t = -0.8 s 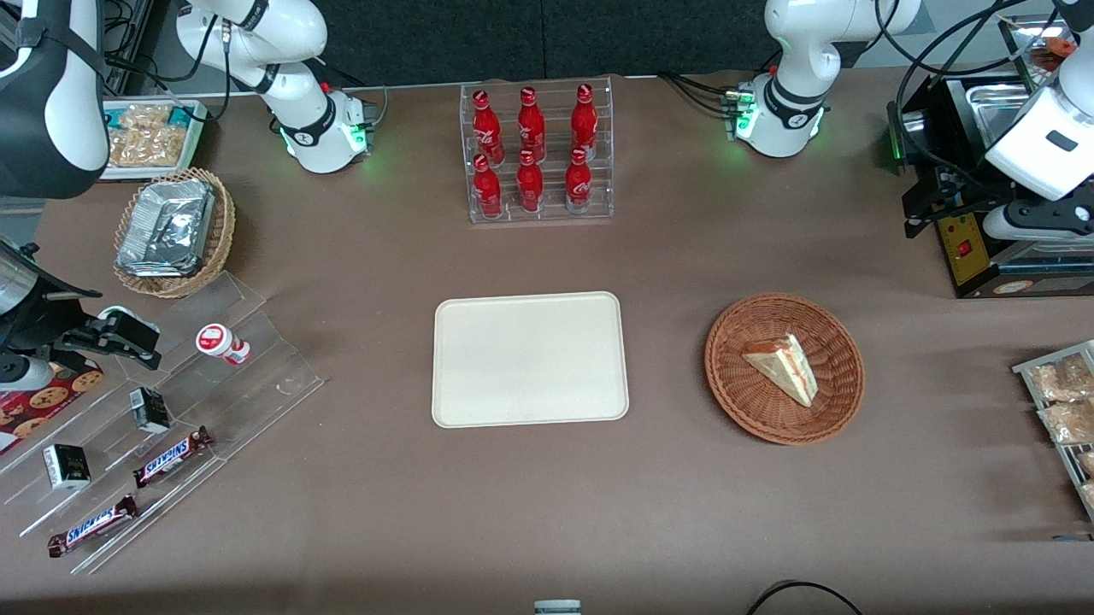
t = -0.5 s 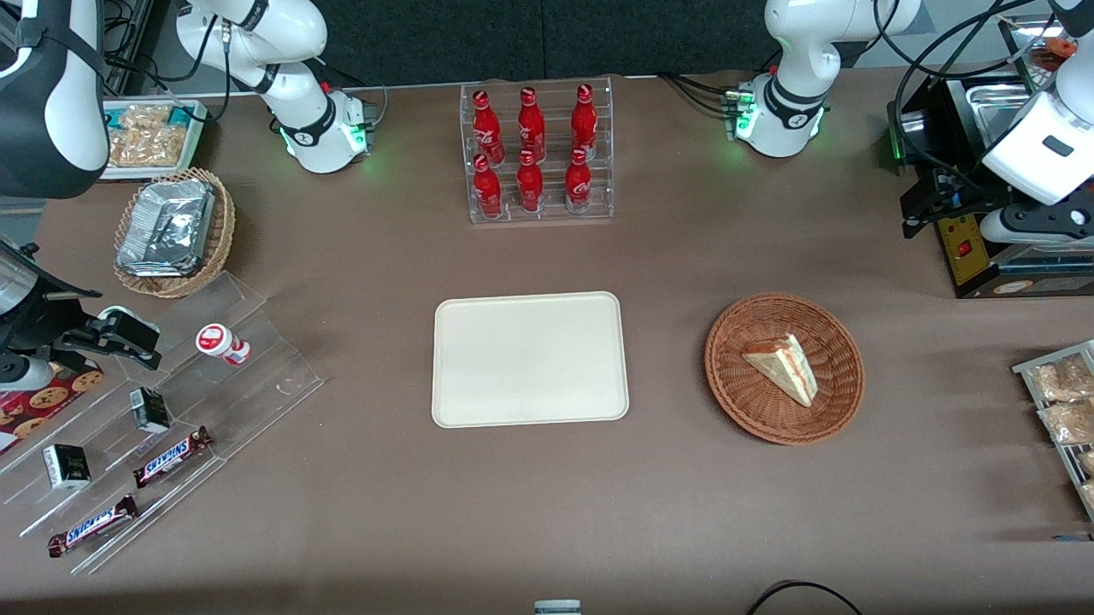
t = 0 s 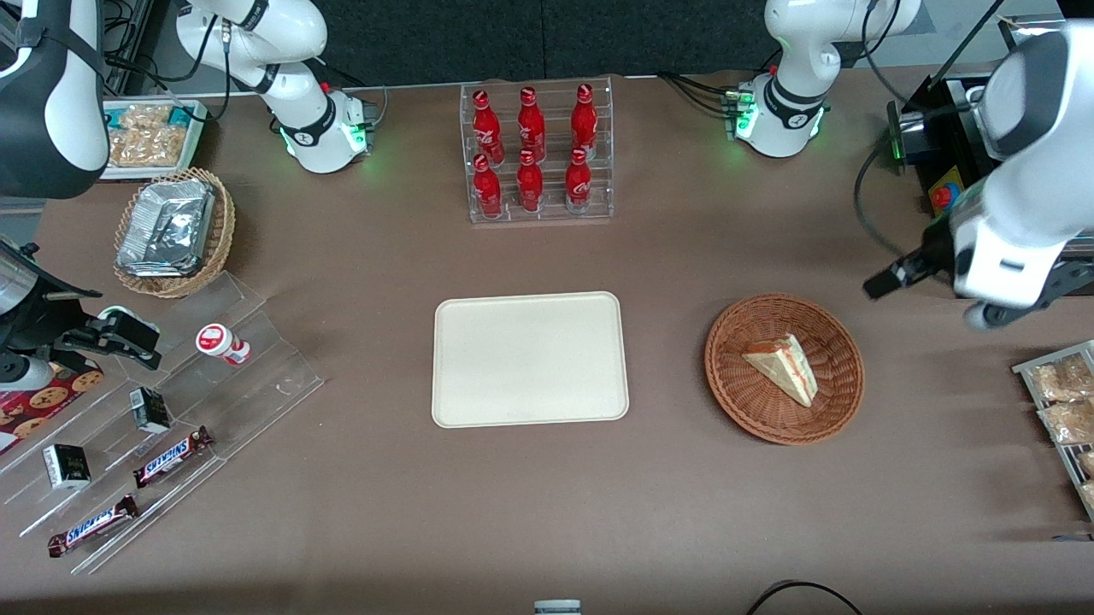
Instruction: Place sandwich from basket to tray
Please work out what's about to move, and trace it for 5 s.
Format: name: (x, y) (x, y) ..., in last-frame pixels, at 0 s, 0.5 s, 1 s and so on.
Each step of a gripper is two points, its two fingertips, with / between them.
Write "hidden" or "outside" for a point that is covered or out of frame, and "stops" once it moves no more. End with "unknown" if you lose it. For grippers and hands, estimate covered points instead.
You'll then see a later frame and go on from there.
triangular sandwich: (783, 367) (783, 367) (783, 367) (784, 371) (783, 375) (748, 376) (674, 373) (585, 369) (544, 369) stops
gripper: (871, 291)/(924, 263) (819, 351)/(851, 310) (786, 365)/(812, 327) (769, 374)/(793, 338) (768, 369)/(778, 354) (759, 369)/(765, 362) (666, 349)/(675, 345) (572, 345)/(581, 344) (535, 353)/(543, 352) (515, 358)/(543, 354) (513, 371)/(557, 359)

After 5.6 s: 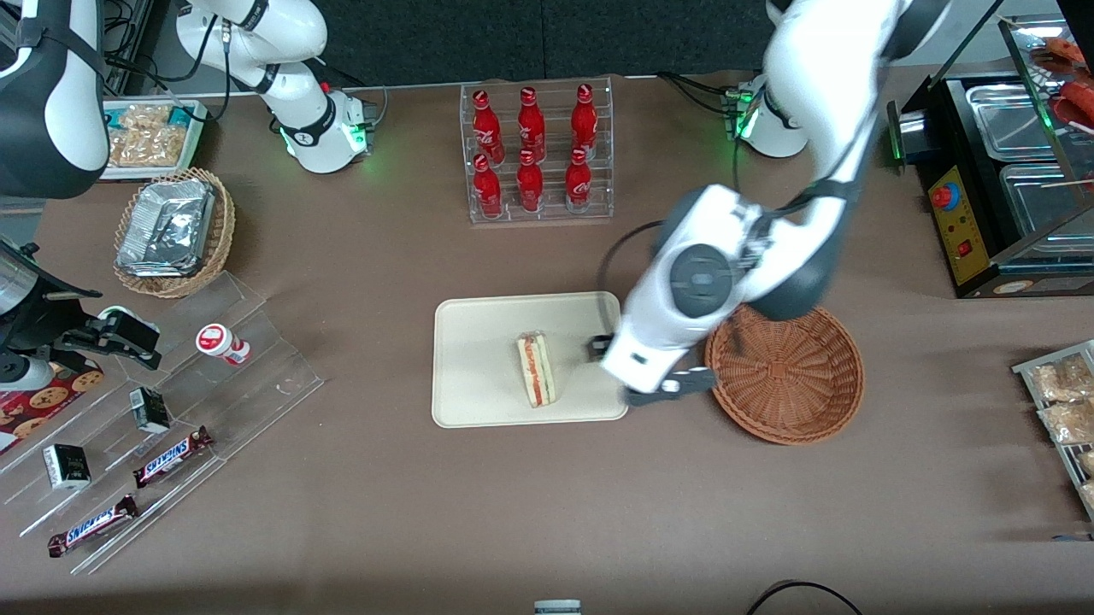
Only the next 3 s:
gripper: (604, 357)/(657, 344) (736, 330)/(790, 324) (829, 293)/(887, 292) (871, 247)/(937, 246) (904, 231)/(976, 229) (906, 231)/(978, 229) unknown

